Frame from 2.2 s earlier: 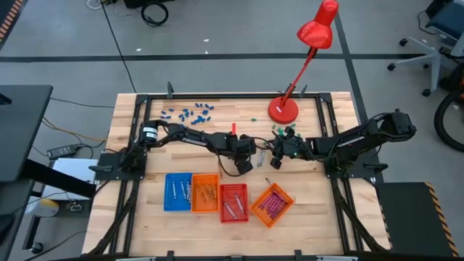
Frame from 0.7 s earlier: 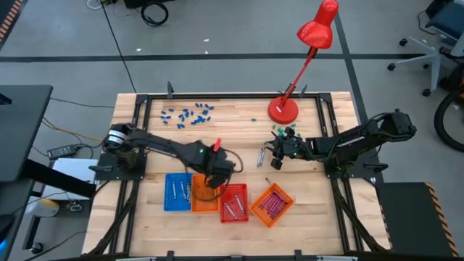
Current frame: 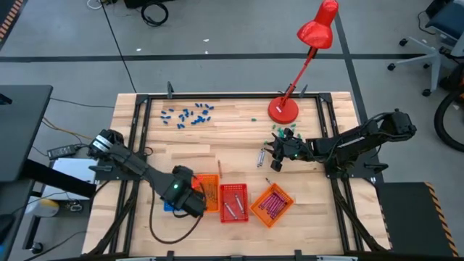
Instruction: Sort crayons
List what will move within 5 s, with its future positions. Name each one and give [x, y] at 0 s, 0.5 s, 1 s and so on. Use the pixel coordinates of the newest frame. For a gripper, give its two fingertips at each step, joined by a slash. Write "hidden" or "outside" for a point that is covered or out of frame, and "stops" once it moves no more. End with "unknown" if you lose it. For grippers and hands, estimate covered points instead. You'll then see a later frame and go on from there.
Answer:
robot's left gripper: [179, 188]/[180, 188] [178, 190]/[179, 191] [178, 195]/[181, 196] [185, 183]/[190, 186] [219, 151]/[220, 156] [222, 153]/[219, 158] [223, 157]/[219, 160] [223, 161]/[220, 163] stops

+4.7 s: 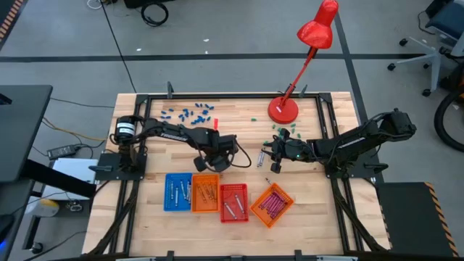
orange crayon: [220, 169] hidden hidden hidden [256, 152] [260, 153] [260, 153] [260, 153] hidden [248, 153] [242, 149]
grey-blue crayon: [260, 158] [260, 158] [260, 158] [260, 158] [260, 158] [260, 158] [260, 158] [260, 158] hidden [249, 155] [243, 152]
pale lilac crayon: [262, 157] [262, 157] [262, 157] [262, 157] [262, 157] [262, 157] [262, 157] [262, 157] hidden [256, 157] [253, 154]
robot's left gripper: [223, 161]/[220, 162] [222, 162]/[219, 164] [218, 163]/[218, 163] [214, 159]/[214, 159] [219, 154]/[219, 154] [236, 139]/[236, 141] [242, 135]/[242, 138] [244, 147]/[244, 150] [240, 154]/[240, 158] stops
robot's right gripper: [262, 150]/[263, 145] [262, 150]/[263, 145] [261, 151]/[263, 146] [262, 152]/[263, 147] [266, 149]/[269, 145] [267, 149]/[269, 146] [264, 146]/[266, 142] [263, 155]/[264, 151] [262, 154]/[263, 150] [264, 159]/[266, 156] [263, 158]/[264, 154]

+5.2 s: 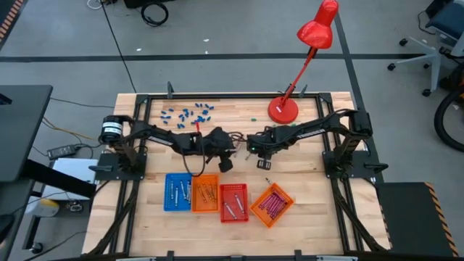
orange crayon: [238, 147] [231, 139] [227, 135] [225, 135] [224, 135] [223, 139] hidden hidden hidden hidden [202, 196]
robot's left gripper: [236, 148]/[237, 152] [230, 134]/[232, 138] [225, 131]/[228, 137] [224, 133]/[226, 136] [223, 136]/[223, 136] [223, 139]/[224, 139] [217, 173]/[217, 174] [211, 191]/[211, 192] [215, 179]/[211, 183] [231, 154]/[230, 160] [236, 145]/[239, 150]

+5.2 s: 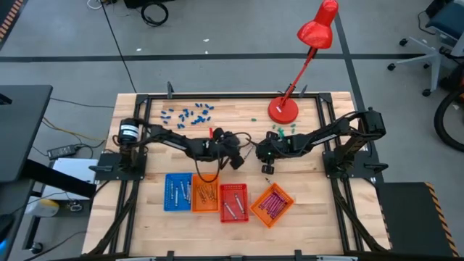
robot's left gripper: [236, 141]/[240, 147] [234, 140]/[240, 147] [234, 145]/[237, 149] [233, 147]/[234, 148] [229, 147]/[229, 148] [204, 160]/[205, 161] [185, 181]/[186, 181] [178, 189]/[179, 189] [174, 189]/[179, 190] [182, 161]/[187, 167] [185, 131]/[187, 137]
robot's right gripper: [259, 157]/[260, 152] [258, 157]/[259, 152] [258, 157]/[259, 153] [259, 157]/[259, 153] [259, 157]/[260, 153] [260, 157]/[261, 153] [258, 152]/[258, 148] [253, 145]/[253, 140] [251, 142]/[251, 137] [246, 138]/[247, 134] [241, 133]/[242, 129]

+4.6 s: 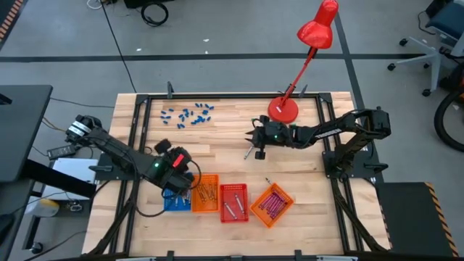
robot's left gripper: [183, 154]/[187, 160] [186, 130]/[189, 136] [197, 127]/[198, 133] [206, 124]/[206, 131] [212, 126]/[213, 132] [218, 125]/[220, 132] [219, 128]/[221, 135] [220, 134]/[221, 141] stops
robot's right gripper: [245, 138]/[246, 133] [241, 130]/[242, 126] [238, 129]/[238, 125] [238, 130]/[238, 126] [237, 127]/[238, 122] [239, 143]/[239, 139] [255, 161]/[257, 157] [264, 177]/[268, 172] [267, 183]/[271, 177] stops

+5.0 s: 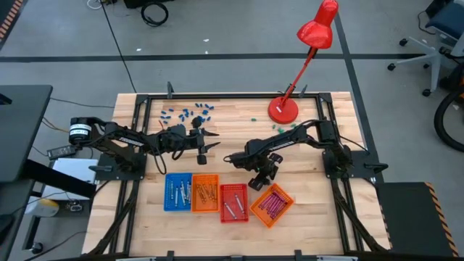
dark-tipped grey crayon: [271, 184] [276, 185] [271, 177] [263, 166] hidden hidden hidden hidden [216, 136] [206, 138] [195, 154]
robot's left gripper: [220, 135]/[221, 142] [219, 136]/[220, 143] [219, 136]/[220, 143] [219, 136]/[220, 143] [219, 139]/[220, 145] [221, 136]/[222, 142] [221, 131]/[223, 138] [222, 133]/[222, 135] [222, 133]/[222, 135] [210, 137]/[211, 138] [196, 162]/[197, 163]
robot's right gripper: [269, 186]/[273, 181] [269, 180]/[270, 179] [265, 174]/[266, 173] [258, 161]/[258, 160] [244, 138]/[244, 136] [221, 134]/[222, 133] [215, 132]/[215, 130] [215, 132]/[215, 131] [221, 138]/[222, 131] [228, 149]/[229, 142] [241, 146]/[243, 140]

